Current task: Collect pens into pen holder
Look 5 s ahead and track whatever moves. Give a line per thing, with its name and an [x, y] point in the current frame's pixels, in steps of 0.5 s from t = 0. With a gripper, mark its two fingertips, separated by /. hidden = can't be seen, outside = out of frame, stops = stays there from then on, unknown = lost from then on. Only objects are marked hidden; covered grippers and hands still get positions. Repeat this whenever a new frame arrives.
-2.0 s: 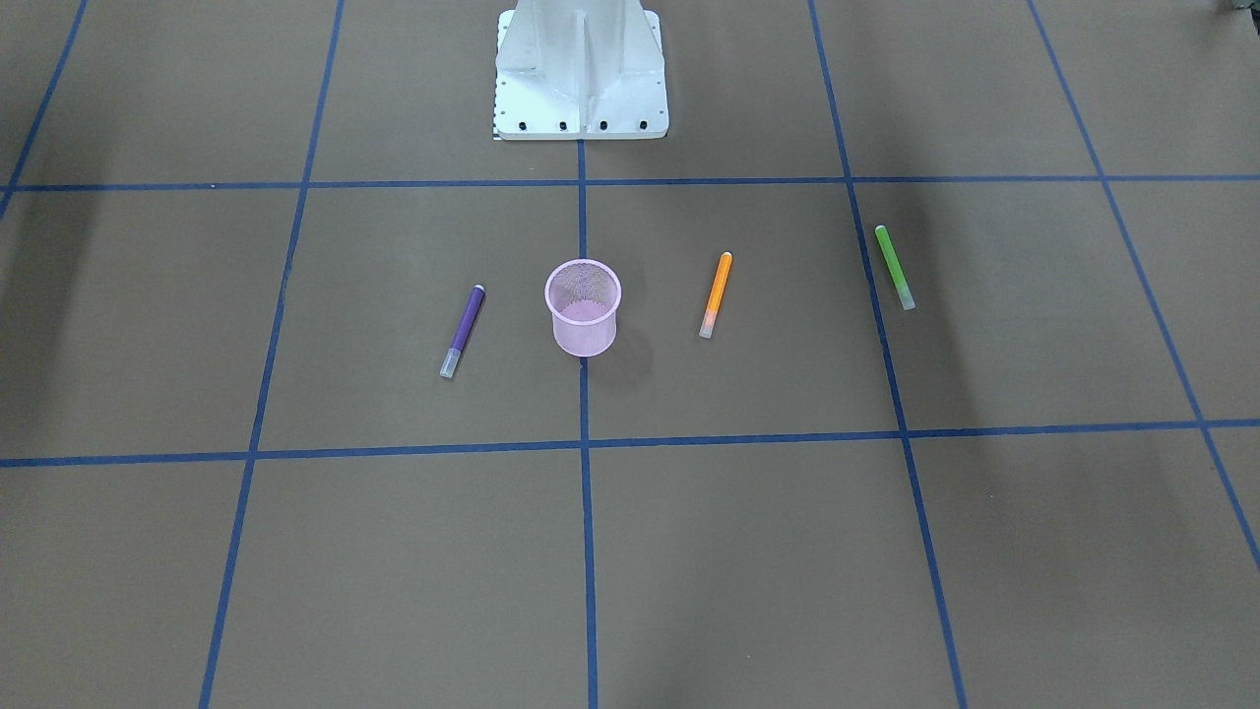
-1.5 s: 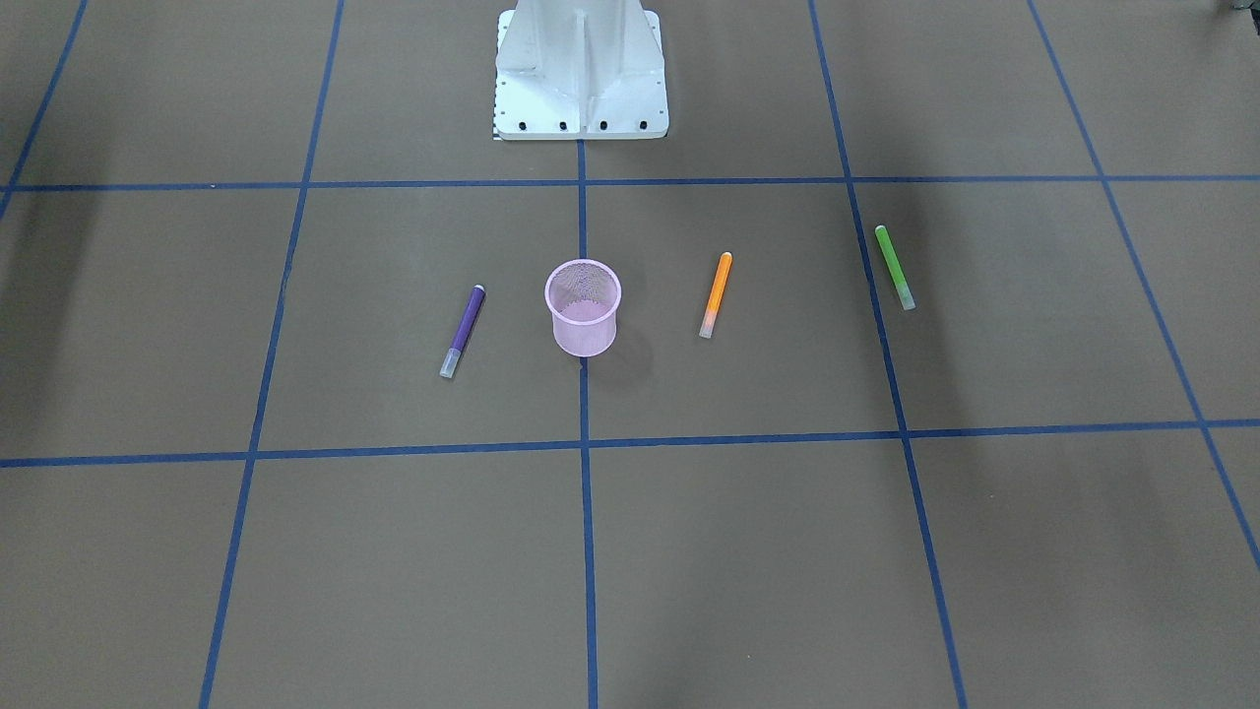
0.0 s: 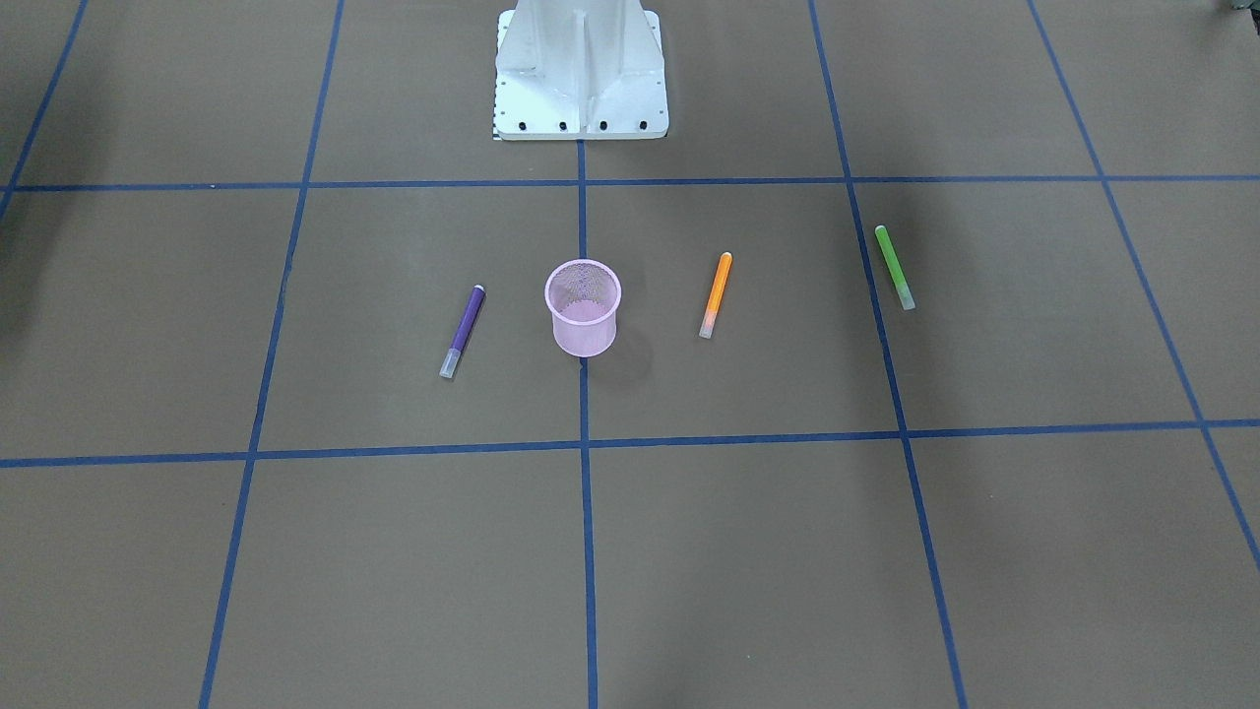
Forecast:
yellow pen: hidden hidden hidden hidden hidden hidden hidden hidden [360, 366] [433, 337] [520, 302]
robot's right gripper: outside outside outside outside outside outside outside [68, 421]/[53, 430] [338, 380]/[328, 392] [532, 334]/[521, 346] [586, 289]/[575, 300]

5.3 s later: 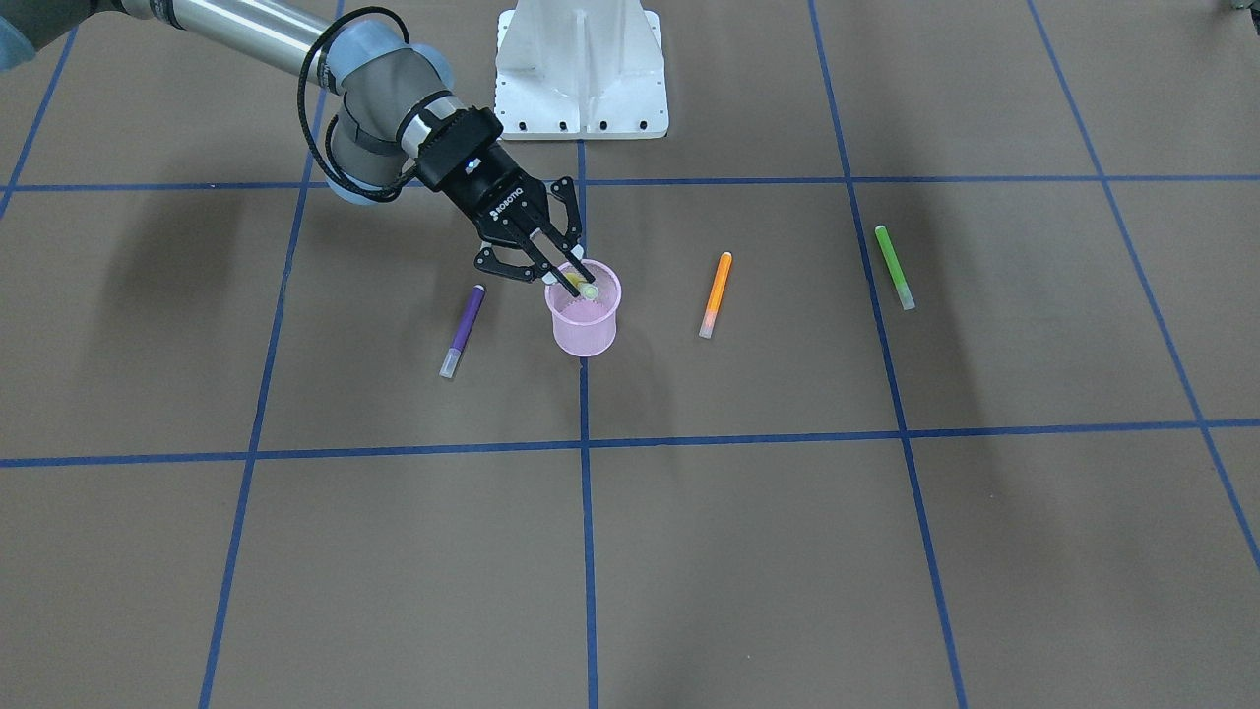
yellow pen: [575, 280] [580, 295] [585, 309] stops
robot's left gripper: outside outside outside outside/[1248, 310] [1169, 326]/[1098, 309] [1036, 304]/[972, 301] [950, 301]/[886, 303] [924, 295]/[868, 295] [927, 290]/[879, 291] stops
robot's right gripper: [592, 287]/[581, 297] [605, 279]/[580, 301] [620, 262]/[554, 312] [558, 342]/[478, 376] [410, 401]/[323, 421] [264, 411]/[172, 422] [195, 396]/[103, 405] [191, 397]/[98, 405] [189, 399]/[96, 407] stops

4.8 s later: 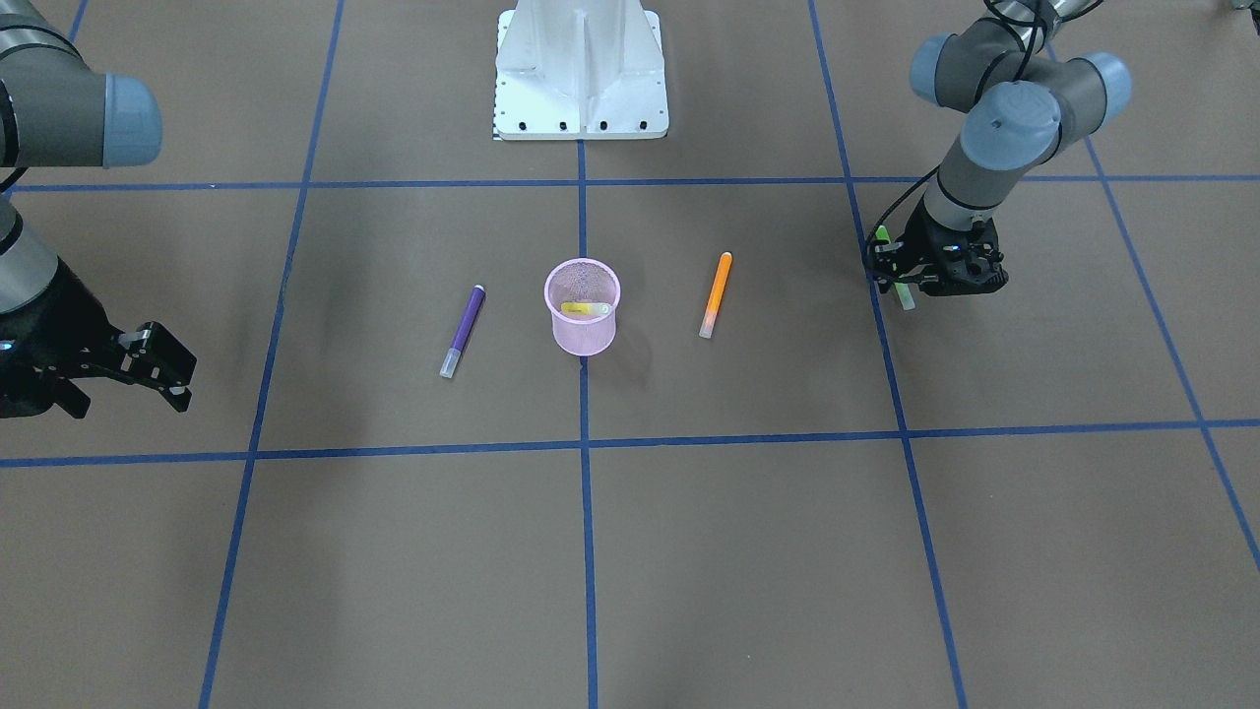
green pen: [894, 266] [894, 266] [894, 266] [894, 266] [894, 266] [878, 264] [853, 261] [762, 261] [648, 264] [610, 275] [588, 289]
robot's left gripper: [918, 287]/[881, 289] [917, 288]/[883, 289] [918, 287]/[888, 289] [912, 287]/[890, 288] [908, 285]/[888, 286] [900, 284]/[889, 284] [868, 269]/[857, 268] [775, 285]/[762, 281] [636, 282]/[623, 273] [575, 303]/[562, 294] [572, 318]/[560, 308]

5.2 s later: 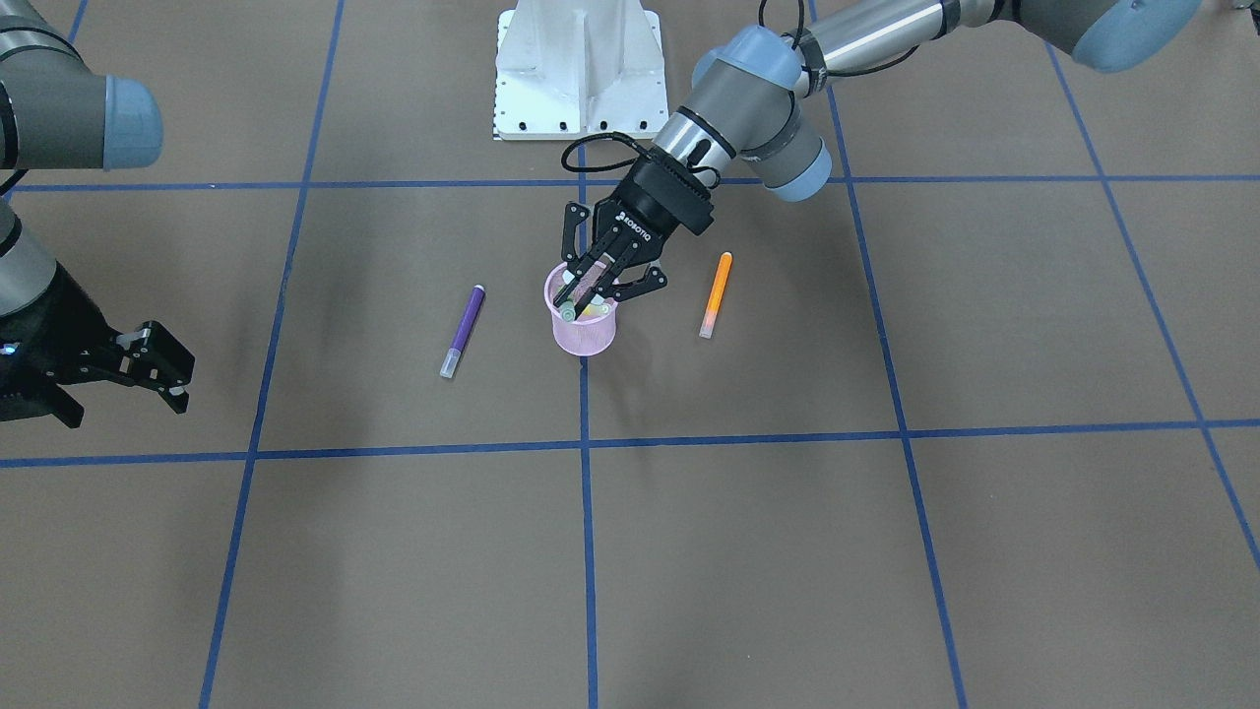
robot's left gripper: [568, 313]/[556, 304] [562, 302]/[549, 292] [601, 304]/[542, 256] [751, 301]/[684, 260] [962, 302]/[889, 268] [1020, 303]/[945, 273] [1026, 308]/[952, 280] stops
robot's right gripper: [181, 407]/[83, 421] [183, 406]/[83, 421] [229, 391]/[130, 415] [304, 371]/[210, 393] [406, 348]/[327, 348] [457, 341]/[387, 329] [484, 342]/[421, 327] [475, 328]/[431, 316] [480, 318]/[441, 308] [480, 313]/[449, 306] [472, 311]/[461, 308]

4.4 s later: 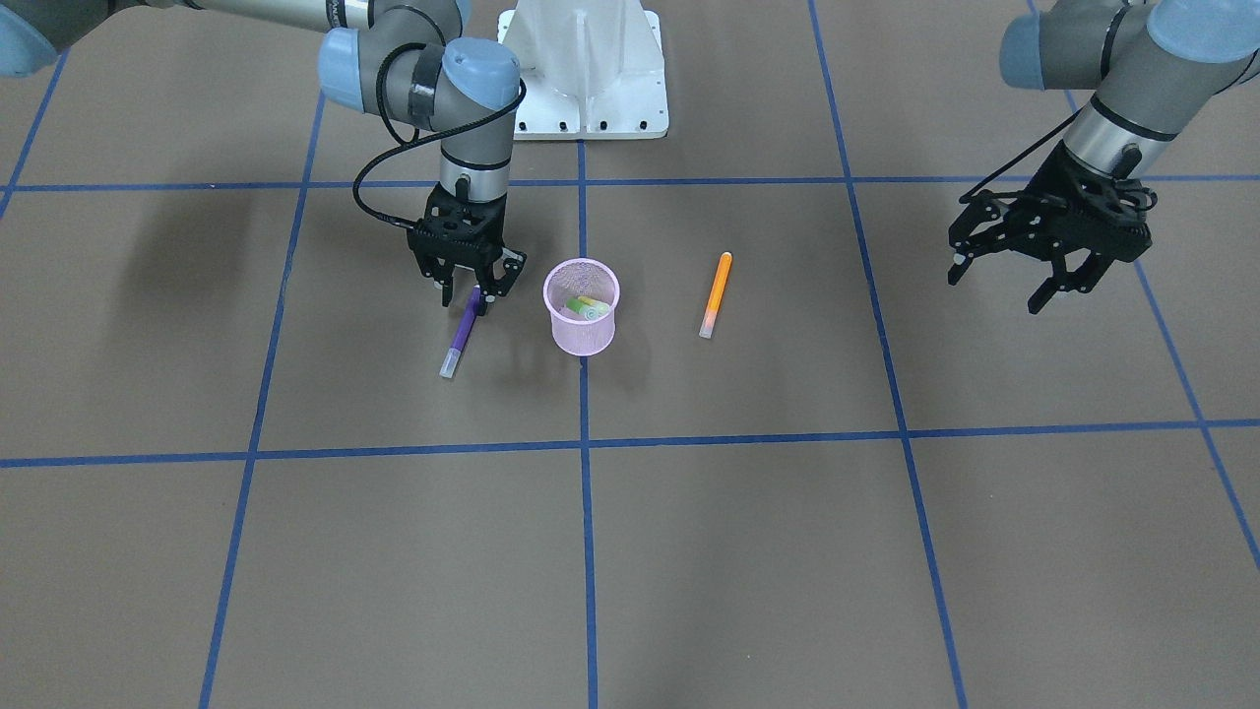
purple pen: [463, 331] [460, 331] [458, 331] [468, 326] [489, 318] [525, 320] [554, 317] [568, 303] [573, 303] [576, 311] [577, 313]
robot's right gripper: [481, 314]/[447, 306] [472, 311]/[460, 308] [472, 310]/[460, 307] [466, 312]/[454, 310] [490, 289]/[476, 290] [532, 296]/[518, 297] [563, 303]/[549, 304] [576, 288]/[562, 290] [576, 284]/[563, 285] [578, 284]/[560, 286] [587, 280]/[552, 285]

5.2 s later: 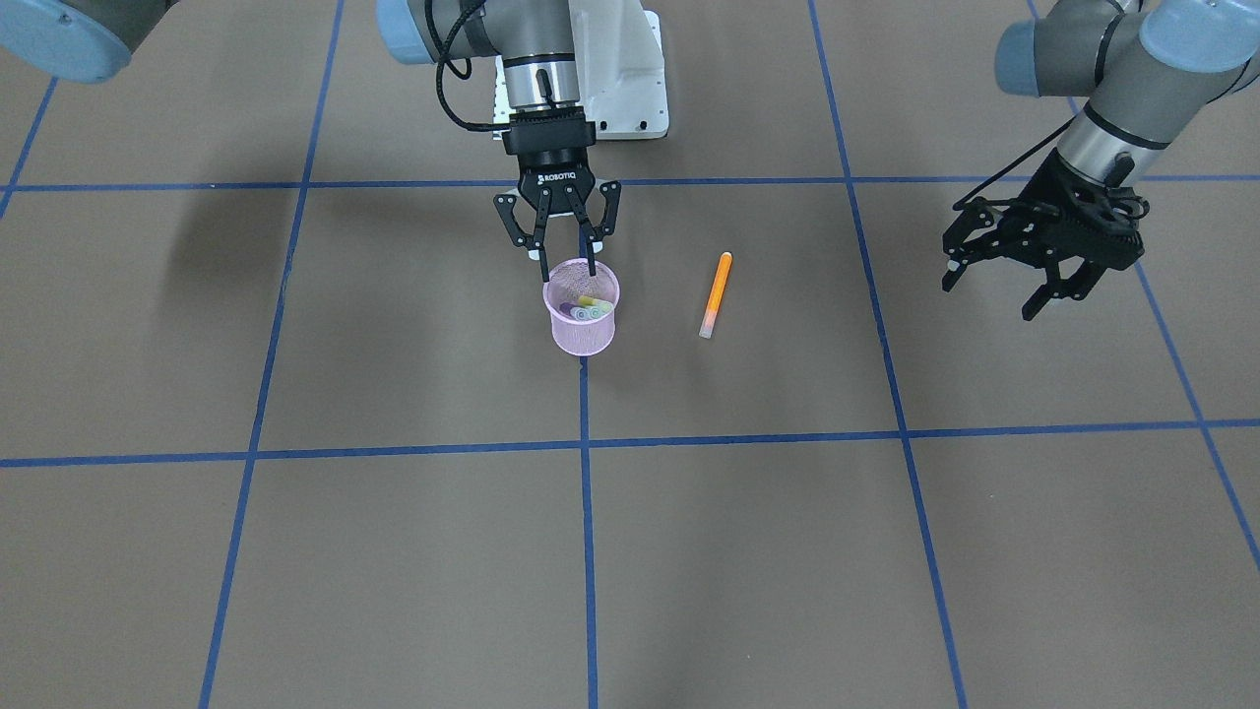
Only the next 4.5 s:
robot's left gripper: [1020, 316]/[947, 289] [1010, 318]/[937, 291] [924, 318]/[851, 295] [808, 338]/[738, 316] [757, 330]/[695, 305] [741, 317]/[684, 296] [729, 314]/[696, 302] stops
robot's right gripper: [590, 278]/[548, 284] [555, 307]/[477, 316] [461, 327]/[377, 338] [370, 343]/[282, 363] [347, 349]/[257, 370] stops

